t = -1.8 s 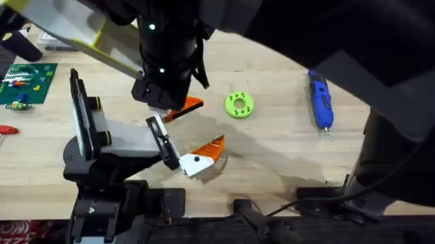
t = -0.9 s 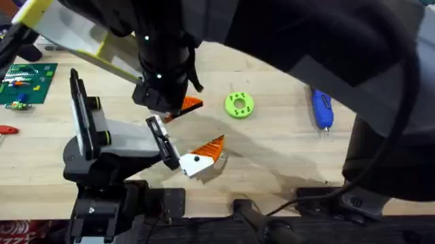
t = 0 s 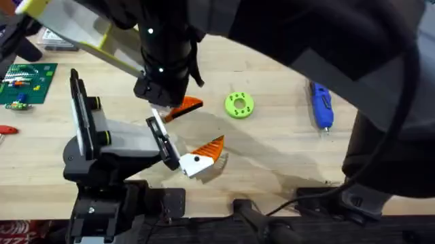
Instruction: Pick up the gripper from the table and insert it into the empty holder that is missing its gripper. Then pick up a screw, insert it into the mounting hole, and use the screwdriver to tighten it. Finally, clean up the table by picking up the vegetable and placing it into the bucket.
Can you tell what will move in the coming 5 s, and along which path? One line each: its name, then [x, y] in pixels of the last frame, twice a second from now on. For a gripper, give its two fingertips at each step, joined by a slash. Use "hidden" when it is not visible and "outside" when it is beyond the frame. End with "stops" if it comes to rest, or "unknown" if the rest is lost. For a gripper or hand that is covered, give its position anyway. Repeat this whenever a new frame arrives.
right gripper: [159, 105]/[164, 107] [159, 104]/[164, 106] [150, 108]/[156, 111] [147, 112]/[153, 114] [152, 114]/[158, 117] [157, 117]/[163, 119] [159, 115]/[165, 118] [160, 113]/[165, 115] [161, 109]/[166, 111] [161, 106]/[166, 108] [160, 106]/[166, 108]

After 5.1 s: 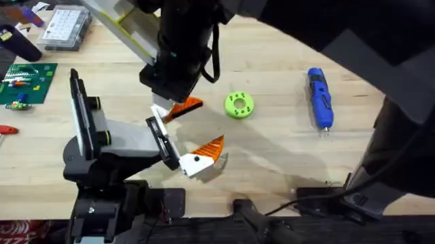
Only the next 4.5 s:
right gripper: [160, 106]/[166, 108] [159, 108]/[165, 110] [159, 110]/[164, 112] [159, 110]/[164, 113] [154, 119]/[159, 121] [151, 124]/[156, 126] [151, 124]/[157, 126] [156, 116]/[162, 119] [167, 122]/[172, 125] [169, 123]/[175, 125]

